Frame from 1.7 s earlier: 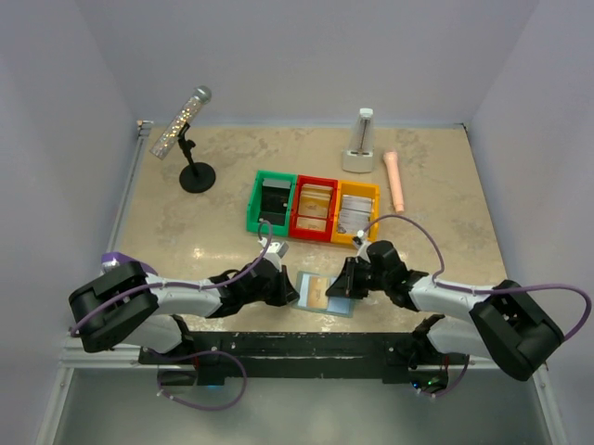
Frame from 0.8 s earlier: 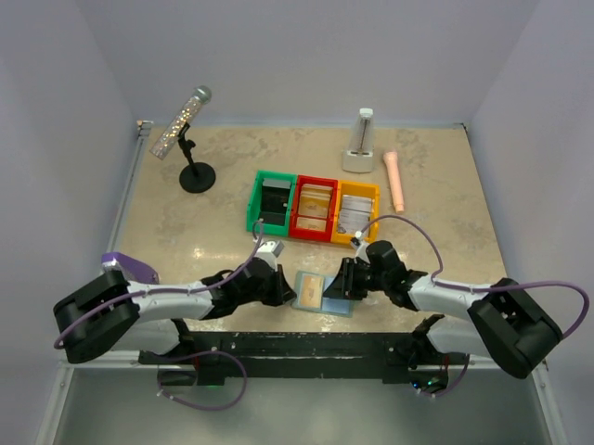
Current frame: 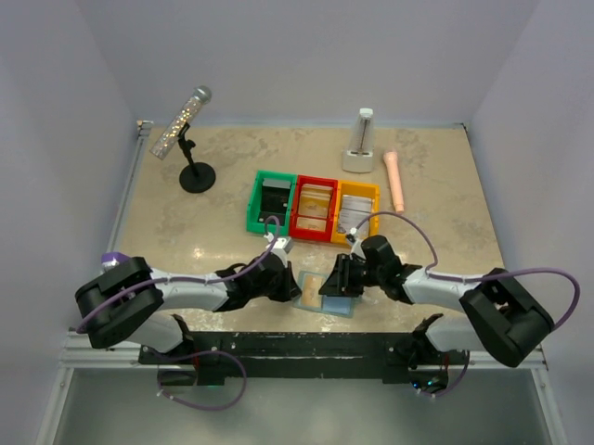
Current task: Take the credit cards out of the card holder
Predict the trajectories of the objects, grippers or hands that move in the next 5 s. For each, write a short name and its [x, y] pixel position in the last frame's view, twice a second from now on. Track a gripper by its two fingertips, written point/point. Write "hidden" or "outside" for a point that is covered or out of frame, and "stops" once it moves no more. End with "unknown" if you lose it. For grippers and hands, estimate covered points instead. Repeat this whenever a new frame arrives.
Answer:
gold credit card: [313, 291] [313, 290] [314, 290] [315, 288] [315, 288] [317, 288] [318, 287] [319, 287] [322, 287] [324, 287] [328, 288]

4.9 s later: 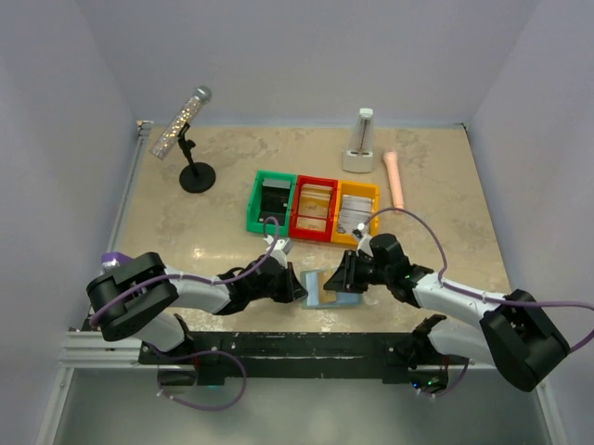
gold credit card: [327, 287] [332, 288] [338, 289] [344, 287] [327, 279] [313, 293] [314, 297] [309, 293] [304, 289] stops
robot's left gripper: [306, 292]/[306, 292] [306, 292]/[306, 292] [305, 292]/[305, 292] [295, 291]/[304, 293] [293, 267]/[305, 275] [293, 279]/[302, 290] [305, 292]/[305, 292] [299, 290]/[299, 290] [294, 287]/[294, 287] stops
robot's right gripper: [324, 286]/[328, 287] [329, 288]/[329, 288] [337, 290]/[337, 290] [345, 288]/[345, 288] [332, 281]/[332, 281] [317, 293]/[317, 293] [315, 298]/[315, 298] [314, 288]/[315, 286] [310, 283]/[311, 281] stops

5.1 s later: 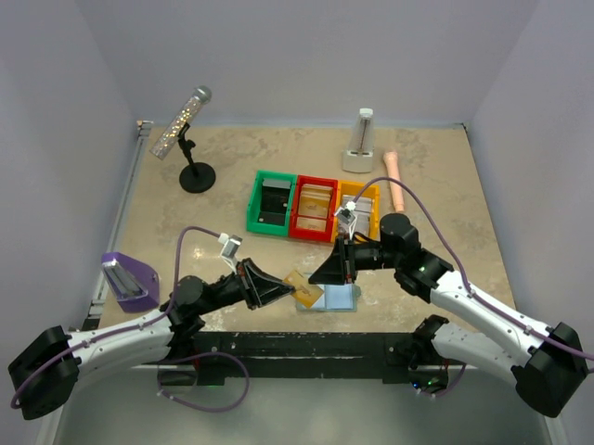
gold credit card: [303, 288] [303, 288] [305, 279] [318, 236] [322, 214] [314, 206] [314, 203] [314, 201] [314, 206] stops
robot's left gripper: [294, 286]/[294, 286] [294, 286]/[294, 286] [291, 282]/[294, 291] [253, 262]/[262, 269] [255, 269]/[267, 274] [260, 275]/[272, 280] [261, 279]/[273, 284] [265, 280]/[277, 285] [270, 282]/[281, 287] stops
robot's right gripper: [309, 279]/[310, 278] [309, 279]/[309, 278] [311, 279]/[311, 279] [325, 228]/[325, 228] [322, 203]/[322, 203] [313, 203]/[313, 203] [314, 197]/[314, 197] [314, 195]/[314, 195] [316, 201]/[316, 201] stops

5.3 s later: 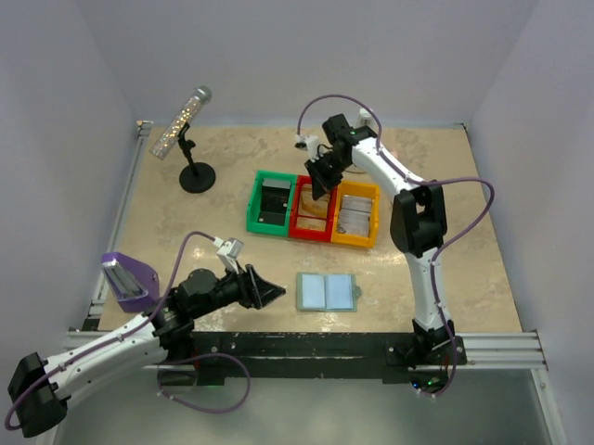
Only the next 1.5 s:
gold credit card: [315, 205] [315, 206] [313, 215] [313, 218]
robot's right gripper: [316, 198]/[316, 198] [316, 197]/[317, 196] [317, 197]/[318, 196] [320, 172]/[323, 170]

